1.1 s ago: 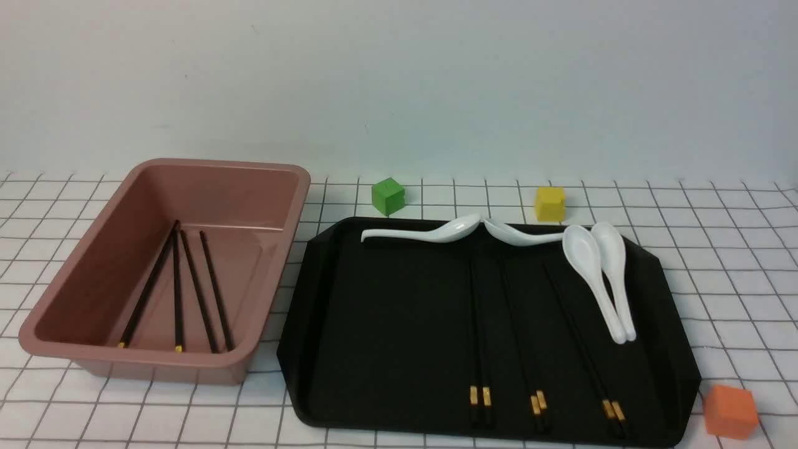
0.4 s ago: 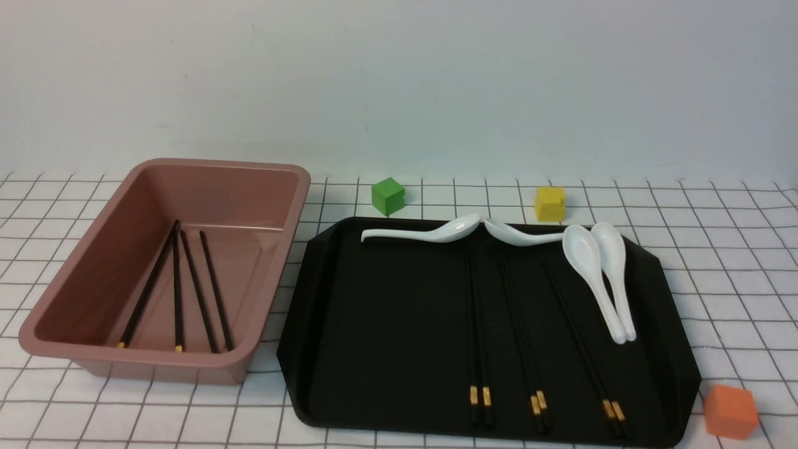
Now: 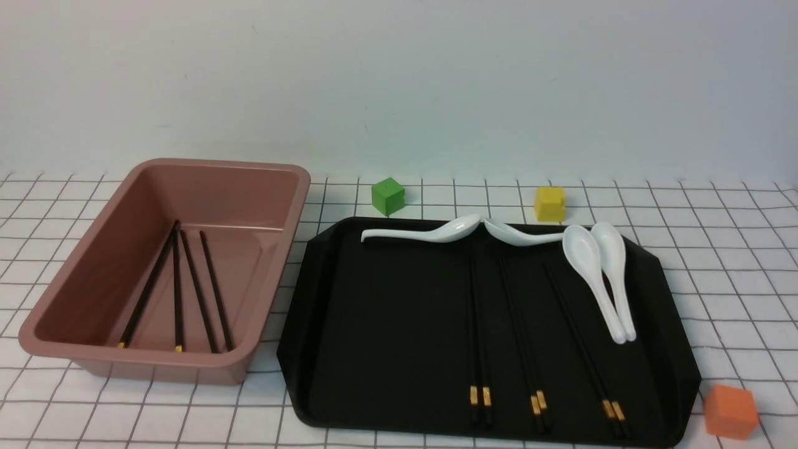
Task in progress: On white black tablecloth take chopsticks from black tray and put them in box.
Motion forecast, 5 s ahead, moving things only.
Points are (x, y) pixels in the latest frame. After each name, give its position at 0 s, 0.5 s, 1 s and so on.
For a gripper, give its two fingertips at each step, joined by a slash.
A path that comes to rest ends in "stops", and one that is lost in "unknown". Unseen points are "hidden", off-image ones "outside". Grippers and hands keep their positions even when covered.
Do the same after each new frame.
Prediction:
pair of black chopsticks with gold bands: (478, 338) (478, 338) (478, 338) (478, 338) (478, 338) (478, 338) (470, 289) (341, 236) (216, 263) (201, 294) (201, 294)
robot's left gripper: outside outside (68, 400)/(68, 400) (280, 445)/(280, 445) (432, 387)/(441, 388) (473, 369)/(510, 372) (477, 392)/(490, 392) (278, 245)/(294, 245) (206, 307)/(227, 305) (150, 281)/(150, 281) (34, 370)/(34, 370)

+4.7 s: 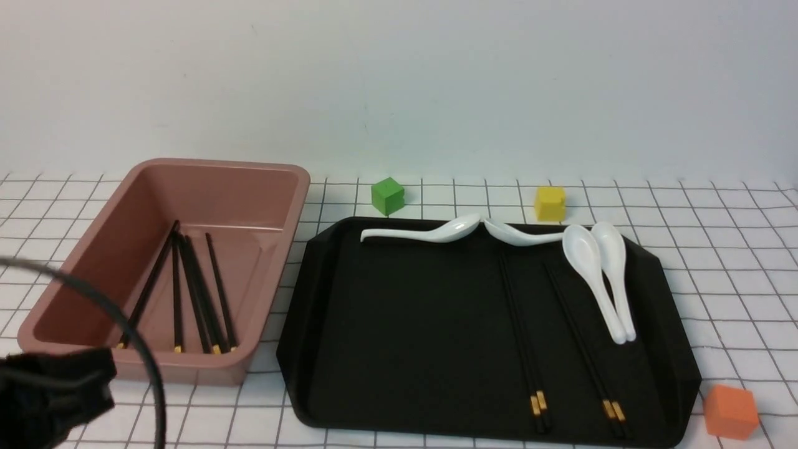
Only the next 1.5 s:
robot's left gripper: (106, 358)/(106, 358) outside (16, 424)/(16, 424) outside

